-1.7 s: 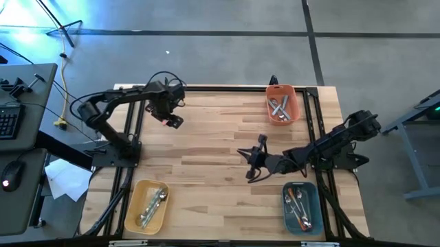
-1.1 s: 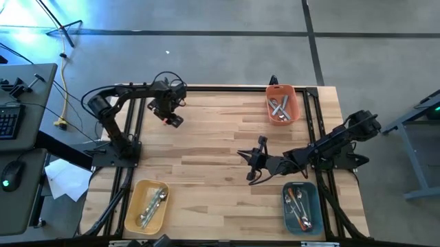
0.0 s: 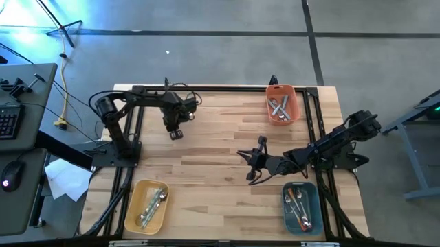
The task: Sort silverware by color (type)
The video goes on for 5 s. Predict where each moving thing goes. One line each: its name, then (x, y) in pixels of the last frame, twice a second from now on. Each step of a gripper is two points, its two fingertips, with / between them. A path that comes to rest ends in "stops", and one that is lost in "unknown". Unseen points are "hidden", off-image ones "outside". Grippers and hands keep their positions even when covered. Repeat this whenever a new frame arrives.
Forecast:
orange-handled spoon: (182, 121) (200, 128) (215, 128) (219, 130) (220, 130) (220, 129) (234, 136) (266, 156) (288, 190) (302, 212) (297, 211)
robot's left gripper: (170, 129)/(171, 130) (184, 137)/(184, 137) (201, 143)/(201, 144) (204, 144)/(204, 144) (205, 144)/(205, 144) (205, 144)/(205, 144) (210, 142)/(210, 145) (209, 139)/(209, 144) (204, 142)/(204, 146) stops
robot's right gripper: (238, 152)/(238, 152) (238, 158)/(238, 157) (231, 142)/(235, 136) (231, 121)/(236, 117) (227, 121)/(232, 117) (222, 121)/(222, 120) (229, 118)/(229, 118) (263, 141)/(263, 141) (293, 175)/(293, 175) (301, 193)/(301, 193) (301, 196)/(303, 194)

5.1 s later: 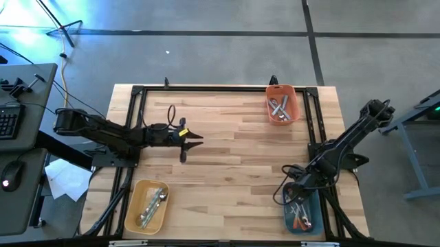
robot's left gripper: (204, 139)/(204, 143) (196, 131)/(196, 135) (194, 129)/(194, 129) (190, 129)/(190, 129) (178, 131)/(178, 131) (173, 127)/(173, 127) stops
robot's right gripper: (300, 196)/(303, 193) (278, 166)/(279, 166) (259, 143)/(259, 142) (266, 135)/(266, 135) (270, 133)/(270, 133) (279, 126)/(279, 126) (275, 122)/(275, 122) (283, 122)/(283, 122) (279, 122)/(279, 122) stops

